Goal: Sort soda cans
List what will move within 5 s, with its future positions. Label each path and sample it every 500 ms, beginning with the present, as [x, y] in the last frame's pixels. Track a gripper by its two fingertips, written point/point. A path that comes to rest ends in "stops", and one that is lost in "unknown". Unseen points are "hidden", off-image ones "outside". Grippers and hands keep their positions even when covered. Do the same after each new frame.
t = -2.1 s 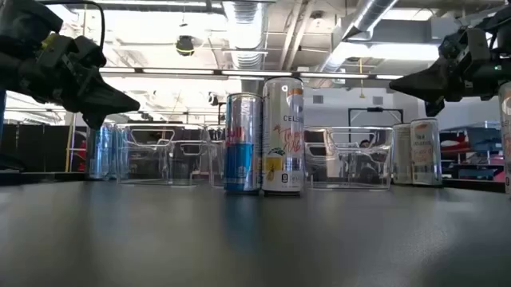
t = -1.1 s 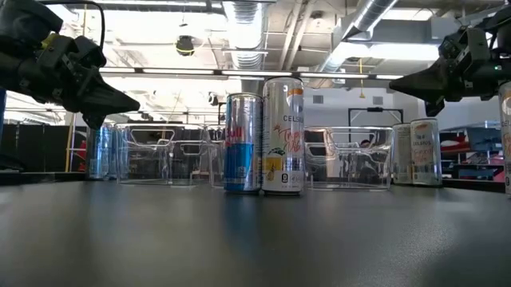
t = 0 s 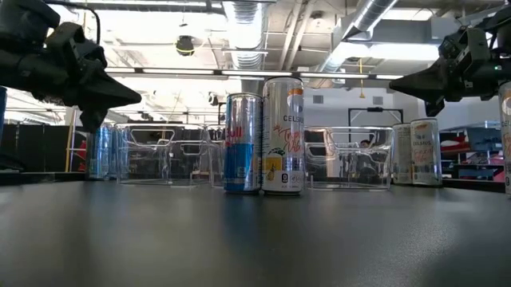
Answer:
robot's left gripper: [139, 103]/[139, 102] [146, 74]/[146, 73] [146, 17]/[146, 16] [146, 24]/[147, 24] [154, 55]/[154, 55] [160, 78]/[160, 78] [144, 92]/[155, 91] [127, 115]/[151, 119] [121, 116]/[151, 121] [110, 115]/[140, 124] [114, 114]/[144, 120]
robot's right gripper: [392, 87]/[392, 87] [393, 58]/[393, 58] [414, 1]/[414, 1] [395, 2]/[395, 2] outside/[376, 10] outside/[373, 17] [376, 4]/[372, 34] [368, 17]/[366, 45] [359, 30]/[359, 57] [358, 30]/[359, 57] [358, 25]/[357, 54]

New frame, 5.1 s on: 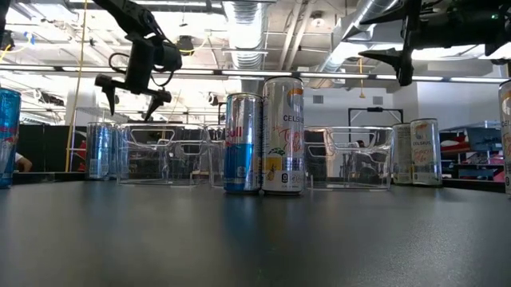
blue and silver Red Bull can: [119, 151] [119, 151] [119, 151] [119, 151] [119, 151] [119, 151] [119, 151] [120, 151] [129, 135] [165, 99] [180, 118]
robot's left gripper: [113, 115]/[143, 121] [130, 116]/[161, 121] [124, 108]/[146, 115] [117, 122]/[141, 133] [112, 128]/[138, 138] [114, 132]/[141, 140] [119, 133]/[143, 140] [116, 136]/[132, 143] [123, 122]/[138, 128] [161, 81]/[174, 80] [180, 102]/[192, 102]
robot's right gripper: [358, 24]/[357, 53] [359, 20]/[357, 51] [357, 22]/[356, 52] [353, 20]/[353, 52] [347, 25]/[349, 57] [349, 19]/[351, 52] stops

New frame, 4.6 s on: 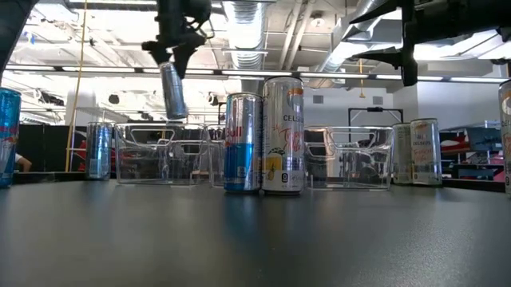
blue and silver Red Bull can: [173, 91] [181, 124] [177, 134] [173, 144] [170, 152] stops
robot's left gripper: [168, 80]/[181, 79] [176, 113]/[189, 114] [171, 132]/[184, 136] [166, 133]/[181, 137] [176, 114]/[192, 117] [133, 105]/[152, 110] [116, 84]/[141, 88] [110, 90]/[141, 98] [102, 111]/[134, 119] [88, 117]/[117, 124] [82, 132]/[112, 138]
robot's right gripper: [349, 23]/[352, 55] [351, 20]/[354, 52] [353, 19]/[356, 52] [352, 22]/[356, 54] [345, 36]/[351, 67] [341, 43]/[349, 74] [341, 45]/[349, 75] [342, 41]/[349, 73] [342, 42]/[349, 74] [344, 48]/[351, 80] [343, 49]/[351, 81]

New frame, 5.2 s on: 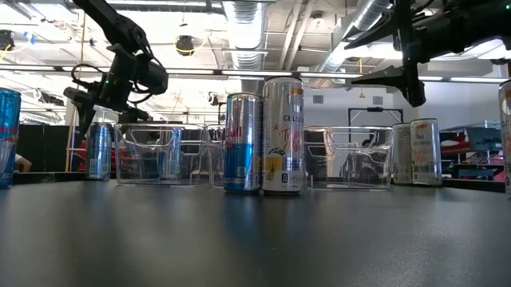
blue and silver Red Bull can: [99, 151] [106, 148] [129, 128] [166, 90] [205, 94] [197, 122] [195, 143] [198, 151] stops
robot's left gripper: [82, 135]/[112, 140] [90, 136]/[110, 139] [120, 113]/[139, 116] [164, 78]/[177, 78] [204, 83]/[211, 82] [207, 108]/[214, 109] [198, 129]/[207, 130] [196, 137]/[204, 139] [194, 136]/[206, 140] [196, 125]/[208, 128] [195, 78]/[209, 75]

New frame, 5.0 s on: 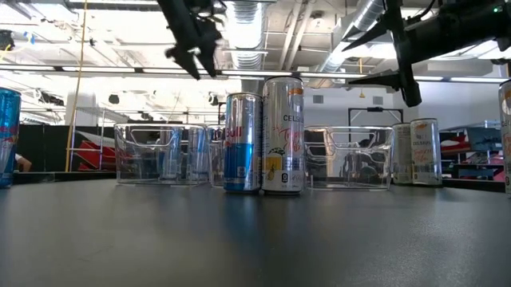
large blue Red Bull can: [6, 138] [5, 138] [3, 137] [3, 137] [3, 137] [3, 137] [3, 137] [7, 137] [17, 138] [74, 102] [131, 84]
robot's left gripper: [198, 79]/[212, 77] [131, 52]/[138, 42] [124, 30]/[131, 11] [192, 3]/outside [129, 48]/[104, 26] [32, 77]/outside [17, 95]/outside outside [21, 116]/outside [76, 87]/[71, 79] [130, 73]/[130, 67]

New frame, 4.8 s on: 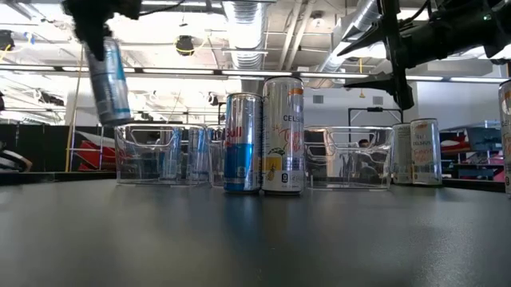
blue and silver Red Bull can: [170, 152] [181, 153] stops
large blue Red Bull can: [109, 82] [163, 88] [169, 91] [171, 133] [174, 148] stops
clear plastic bin: [162, 155] [172, 155] stops
robot's left gripper: [105, 69]/[104, 61] [156, 75]/[157, 68] [163, 82]/[167, 79] [163, 117]/[169, 117] [166, 129]/[172, 130] [167, 128]/[174, 130] [167, 137]/[173, 139] [170, 131]/[175, 134] [163, 126]/[168, 128] [163, 98]/[169, 100] [161, 72]/[169, 69]
robot's right gripper: [336, 55]/[343, 85] [338, 49]/[345, 81] [339, 52]/[346, 84] [339, 57]/[347, 88] [340, 62]/[349, 92] [340, 62]/[349, 92] [340, 60]/[350, 91] [340, 62]/[350, 93] [339, 63]/[349, 93] [335, 41]/[340, 71] [323, 15]/[332, 43]

